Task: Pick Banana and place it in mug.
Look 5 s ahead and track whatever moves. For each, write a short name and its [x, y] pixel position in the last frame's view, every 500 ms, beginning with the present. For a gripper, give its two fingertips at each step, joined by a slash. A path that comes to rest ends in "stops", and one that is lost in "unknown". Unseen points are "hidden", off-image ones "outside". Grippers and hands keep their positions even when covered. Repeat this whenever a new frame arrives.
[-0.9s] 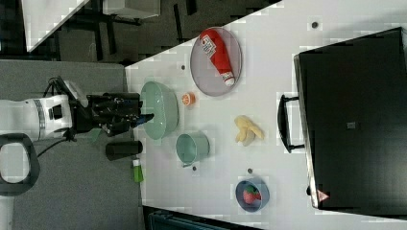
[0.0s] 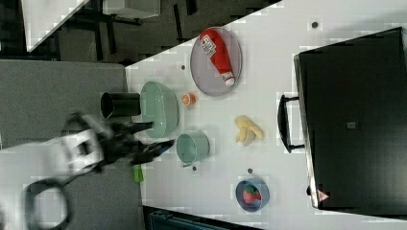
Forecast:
peeled yellow toy banana: [248, 130] [248, 130] [248, 130] [246, 131] [227, 132] [204, 133] [184, 138] [169, 151] [167, 155] [180, 149] [185, 149]
black robot gripper: [174, 142]/[153, 125] [219, 137]/[207, 129] [248, 133]/[240, 130] [252, 130]/[245, 128] [234, 130]/[228, 129] [211, 132]/[205, 131] [191, 139]/[186, 137] [176, 151]/[171, 150] [174, 156]/[169, 154] [186, 150]/[181, 149] [180, 142]/[173, 143]

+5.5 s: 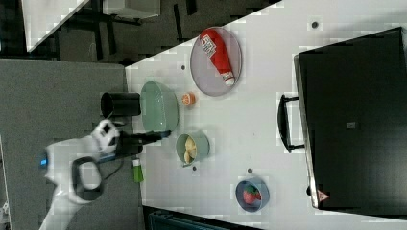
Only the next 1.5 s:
black robot gripper: [170, 133]/[162, 136] [166, 143]/[154, 136] [162, 153]/[146, 136] [159, 162]/[139, 135]

